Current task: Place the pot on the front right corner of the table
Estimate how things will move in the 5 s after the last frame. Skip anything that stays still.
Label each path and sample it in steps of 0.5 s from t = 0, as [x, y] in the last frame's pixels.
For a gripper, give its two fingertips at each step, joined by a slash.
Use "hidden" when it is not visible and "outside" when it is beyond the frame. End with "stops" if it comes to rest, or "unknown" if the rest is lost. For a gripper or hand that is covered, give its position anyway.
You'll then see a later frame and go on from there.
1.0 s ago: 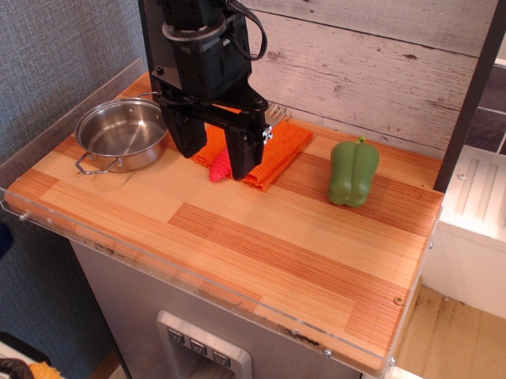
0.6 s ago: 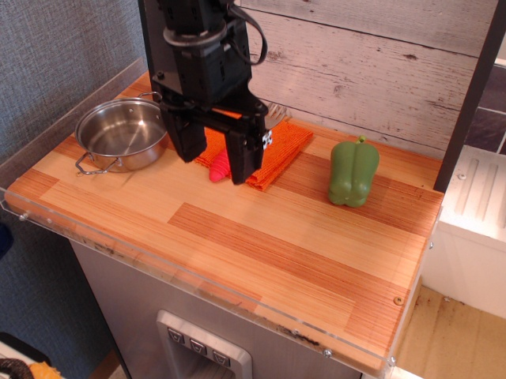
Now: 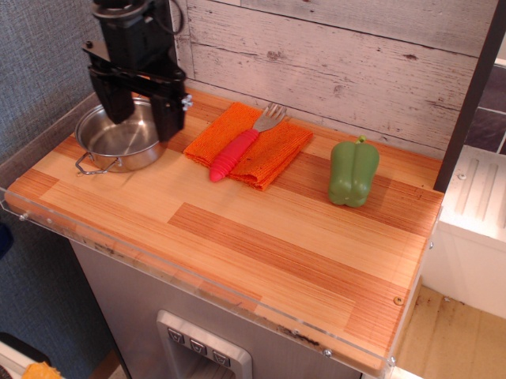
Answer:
steel pot: [123, 136] [123, 136] [123, 136] [117, 138] [103, 138] [196, 127] [297, 208] [312, 244] [319, 250] [323, 254] [323, 254]
black robot gripper: [121, 120]/[168, 139] [130, 142]/[170, 160] [123, 152]/[160, 170] [136, 160]/[152, 170] [132, 151]/[143, 159] [230, 149]/[242, 157] [335, 243]/[347, 252] [346, 279]/[359, 290] [350, 287]/[364, 298] [328, 278]/[360, 303] [246, 216]/[311, 260]

